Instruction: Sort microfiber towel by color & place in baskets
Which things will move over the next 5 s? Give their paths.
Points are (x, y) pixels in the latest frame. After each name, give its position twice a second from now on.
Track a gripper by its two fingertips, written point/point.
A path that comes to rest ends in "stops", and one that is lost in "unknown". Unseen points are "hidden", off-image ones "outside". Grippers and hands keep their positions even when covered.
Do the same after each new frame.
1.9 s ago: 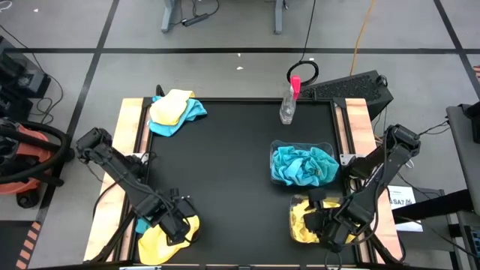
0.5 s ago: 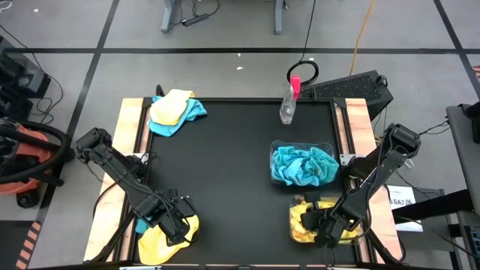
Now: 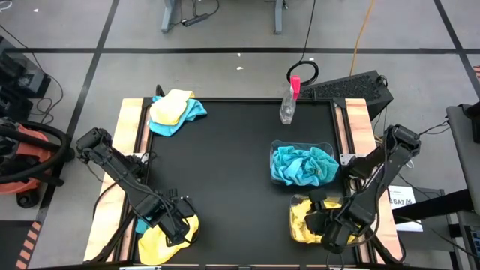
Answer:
yellow microfiber towel: (167, 238) (167, 238) (167, 238) (167, 238) (167, 238) (168, 238) (187, 231) (219, 223) (233, 221) (239, 222) (242, 223)
left gripper: (189, 224)/(185, 228) (187, 223)/(181, 231) (180, 218)/(173, 237) (178, 222)/(173, 235) (176, 226)/(173, 232) (174, 228)/(172, 232) (184, 223)/(182, 226) (203, 218)/(203, 220) (214, 218)/(214, 220) (224, 221)/(223, 223) (234, 226)/(233, 228)
right gripper: (305, 214)/(305, 224) (311, 214)/(312, 227) (313, 215)/(314, 230) (312, 215)/(314, 231) (310, 215)/(313, 231) (309, 214)/(312, 231) (294, 221)/(299, 239) (275, 213)/(279, 232) (257, 209)/(261, 229) (251, 209)/(254, 225) (252, 210)/(254, 219)

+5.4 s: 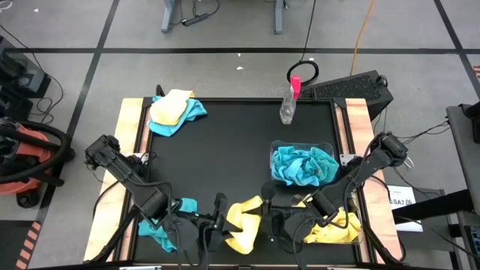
yellow microfiber towel: (244, 224) (277, 220) (310, 223) (324, 226) (324, 227) (323, 228) (325, 228) stops
left gripper: (242, 229)/(241, 232) (245, 217)/(240, 233) (251, 215)/(248, 233) (255, 215)/(252, 233) stops
right gripper: (253, 210)/(254, 214) (283, 209)/(284, 212) (315, 212)/(315, 215) (328, 217)/(329, 221) (322, 222)/(323, 227) (318, 223)/(319, 228) (322, 227)/(323, 232) (327, 230)/(327, 236) (330, 233)/(331, 238) (331, 233)/(332, 238) (327, 236)/(328, 241)

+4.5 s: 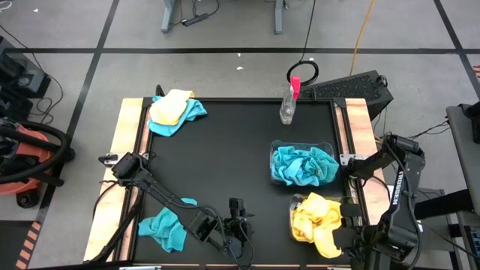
left gripper: (254, 215)/(253, 233) (254, 215)/(253, 233) (254, 215)/(253, 233) (254, 215)/(253, 233) (254, 215)/(253, 233) (253, 213)/(251, 231) (243, 187)/(244, 206) (232, 170)/(234, 190) (224, 170)/(223, 189) (208, 204)/(201, 222) (191, 225)/(182, 240)
right gripper: (331, 233)/(332, 238) (327, 236)/(328, 241) (316, 229)/(317, 233) (312, 228)/(313, 232) (311, 230)/(312, 235) (318, 233)/(318, 238) (311, 226)/(317, 236) (302, 226)/(312, 240) (295, 233)/(306, 248) (291, 234)/(299, 249) (287, 233)/(296, 251)

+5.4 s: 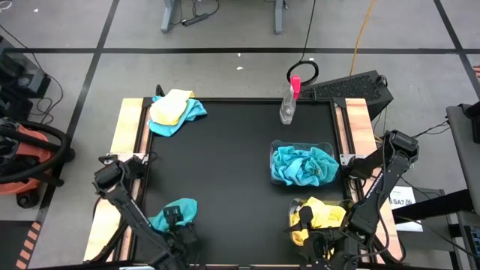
teal microfiber towel: (169, 224) (182, 225) (196, 225) (209, 226) (244, 218) (272, 212) (269, 212) (271, 213) (273, 216) (270, 220) (273, 212)
left gripper: (181, 229)/(169, 242) (189, 228)/(181, 238) (197, 227)/(192, 234) (205, 227)/(203, 230) (242, 215)/(240, 219) (271, 207)/(270, 210) (271, 208)/(271, 213) (271, 207)/(274, 218) (270, 208)/(276, 222) (271, 213)/(275, 222) (268, 208)/(272, 221)
right gripper: (283, 230)/(293, 251) (283, 231)/(293, 251) (283, 231)/(293, 251) (283, 231)/(293, 251) (281, 223)/(292, 245) (279, 214)/(290, 238) (278, 204)/(286, 229) (279, 203)/(285, 228) (280, 201)/(286, 226) (273, 205)/(281, 225) (275, 206)/(277, 209)

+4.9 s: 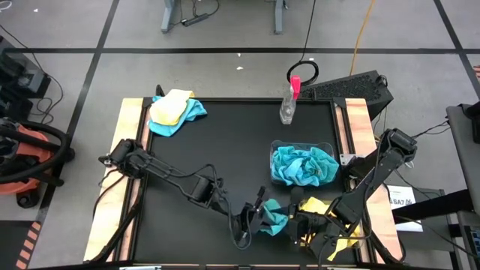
teal microfiber towel: (271, 218) (281, 188) (290, 167) (294, 161) (295, 162) (294, 168) (294, 172) (294, 173) stops
clear basket of teal towels: (303, 164) (303, 164) (303, 164) (303, 164) (303, 164) (302, 170) (301, 173) stops
left gripper: (270, 212)/(275, 224) (262, 191)/(264, 210) (265, 191)/(265, 212) (266, 200)/(265, 220) (263, 205)/(263, 224) (264, 206)/(263, 225) (264, 206)/(263, 225) (263, 206)/(262, 225) (262, 205)/(261, 224) stops
right gripper: (271, 211)/(273, 214) (290, 185)/(292, 189) (301, 166)/(302, 170) (298, 159)/(299, 163) (293, 157)/(293, 162) (295, 157)/(295, 165) (306, 160)/(307, 170) (301, 165)/(302, 174) (296, 169)/(297, 177) stops

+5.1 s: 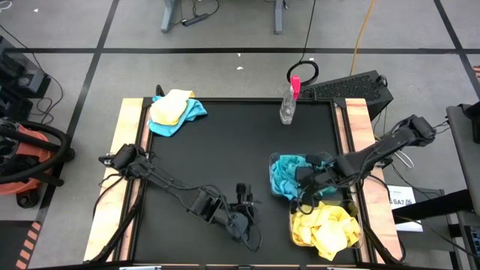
yellow microfiber towel: (170, 107) (170, 107) (170, 107) (170, 107) (170, 107) (170, 107) (173, 107) (180, 108) (186, 109) (204, 125) (220, 155)
left gripper: (262, 202)/(260, 221) (259, 179)/(257, 196) (255, 156)/(254, 172) (248, 130)/(245, 144) (219, 105)/(207, 110) (193, 108)/(179, 99) (185, 113)/(174, 103) (185, 113)/(178, 106) (185, 113)/(182, 110) (201, 123)/(201, 119) (215, 149)/(216, 145)
right gripper: (295, 172)/(296, 179) (299, 174)/(301, 182) (302, 177)/(305, 185) (306, 180)/(309, 188) (311, 185)/(314, 192) (312, 190)/(315, 198) (310, 194)/(313, 202) (308, 193)/(311, 201) (306, 192)/(310, 200) (299, 191)/(301, 201) (287, 199)/(289, 208)

